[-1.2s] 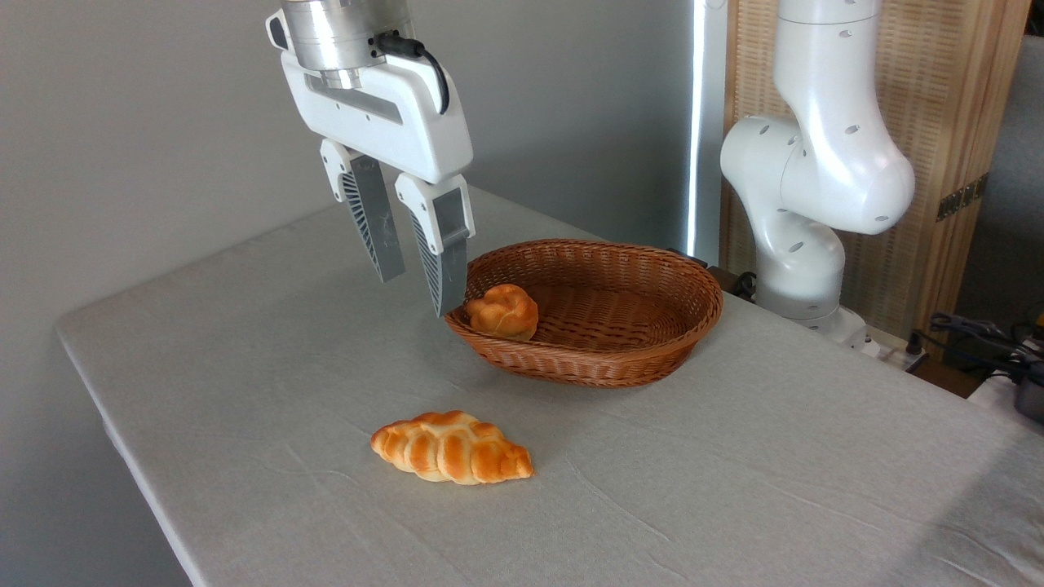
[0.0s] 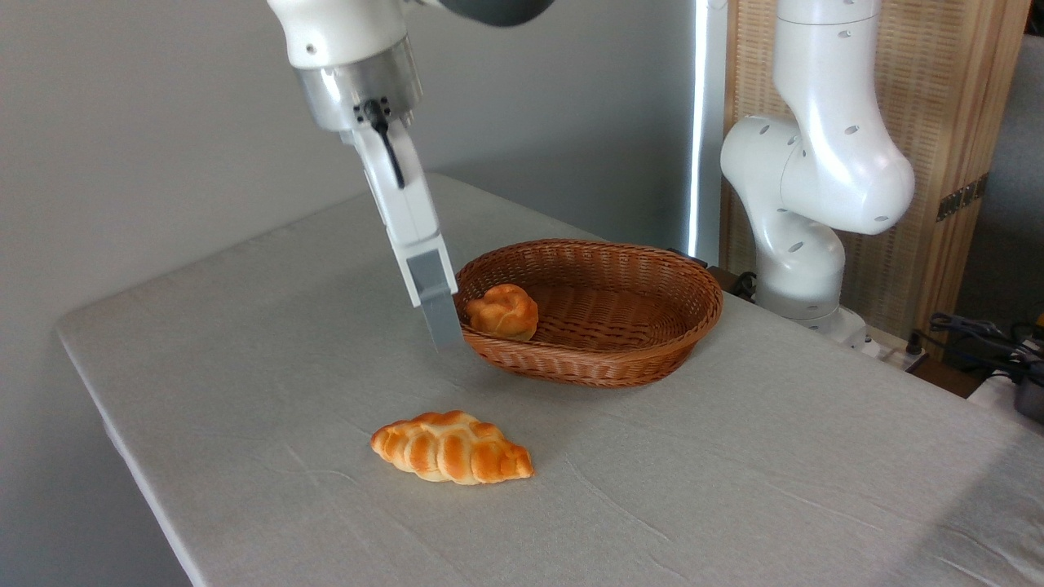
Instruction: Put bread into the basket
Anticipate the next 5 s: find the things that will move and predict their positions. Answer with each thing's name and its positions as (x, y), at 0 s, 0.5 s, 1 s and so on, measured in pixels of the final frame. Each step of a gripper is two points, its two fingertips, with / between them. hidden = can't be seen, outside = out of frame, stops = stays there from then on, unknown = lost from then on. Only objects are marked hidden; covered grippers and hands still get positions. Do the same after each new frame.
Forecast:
long braided bread: (452, 448) (452, 448) (452, 447) (452, 434) (456, 402) (460, 371) (478, 337) (552, 292) (599, 268) (610, 292) (623, 323)
robot gripper: (447, 349)/(447, 329) (436, 442)/(450, 388) (439, 483)/(463, 427) (440, 470)/(460, 432) (449, 435)/(462, 403) (458, 400)/(463, 374) (481, 362)/(478, 341) (560, 315)/(544, 296) (609, 289)/(585, 271) (621, 297)/(585, 273) (630, 305)/(579, 272)

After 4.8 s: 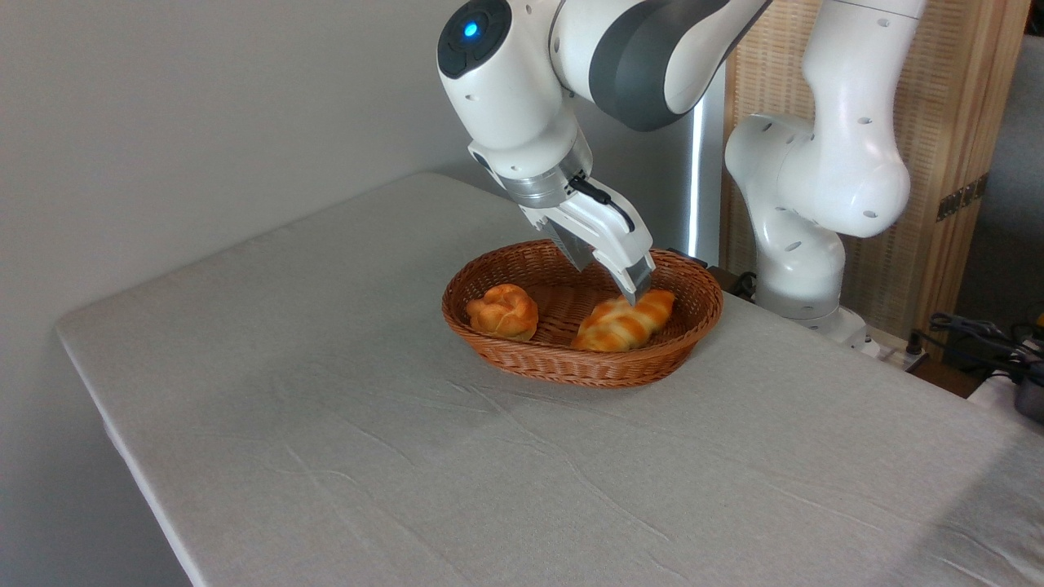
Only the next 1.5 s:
robot gripper: (635, 305)/(582, 271) (576, 298)/(525, 262) (470, 292)/(415, 255) (429, 298)/(370, 267)

